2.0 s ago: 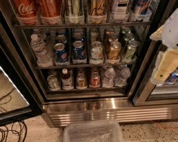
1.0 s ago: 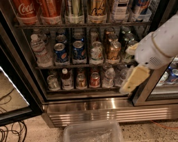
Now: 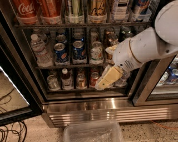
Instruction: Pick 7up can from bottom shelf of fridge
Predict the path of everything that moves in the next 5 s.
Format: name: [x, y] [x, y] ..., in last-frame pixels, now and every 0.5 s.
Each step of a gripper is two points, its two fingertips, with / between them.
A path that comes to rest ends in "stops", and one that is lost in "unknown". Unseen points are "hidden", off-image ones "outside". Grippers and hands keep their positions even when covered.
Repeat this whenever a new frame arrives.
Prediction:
robot gripper with yellow fingers: [96, 88]/[106, 50] [81, 92]/[95, 56] [59, 102]/[77, 69] [49, 105]/[70, 73] [48, 102]/[70, 70] [37, 112]/[62, 81] [23, 126]/[53, 95] [19, 131]/[51, 100] [15, 136]/[49, 105] [16, 140]/[46, 114] [17, 141]/[48, 118]

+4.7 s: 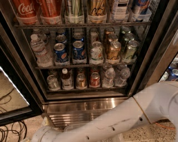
robot gripper with yellow fingers: [16, 141]/[46, 117] [18, 141]/[49, 118] [19, 141]/[53, 119] [28, 131]/[61, 112] [30, 130]/[63, 111] [32, 124]/[64, 107] [35, 115]/[66, 100] [37, 108]/[66, 94] [38, 103]/[64, 91] [39, 99]/[62, 88] [38, 96]/[61, 86]

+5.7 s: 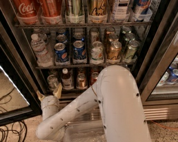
robot gripper with yellow fingers: [38, 91]/[60, 83] [38, 91]/[60, 84] [39, 90]/[59, 84] [39, 90]/[59, 84] [41, 89]/[60, 84] [42, 89]/[61, 84] [43, 87]/[61, 82] [44, 84]/[61, 80] [45, 82]/[61, 77] [46, 79]/[60, 76] [47, 79]/[59, 75]

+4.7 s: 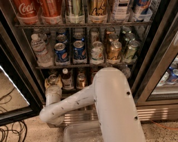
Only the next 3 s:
silver-green 7up can: [54, 82] [53, 82] [52, 82] [51, 82] [51, 82] [50, 83] [49, 85]
robot gripper with yellow fingers: [47, 78]/[60, 75] [47, 79]/[59, 75] [46, 79]/[58, 75] [44, 79]/[56, 75] [43, 81]/[56, 76] [42, 83]/[55, 77] [41, 87]/[53, 78]

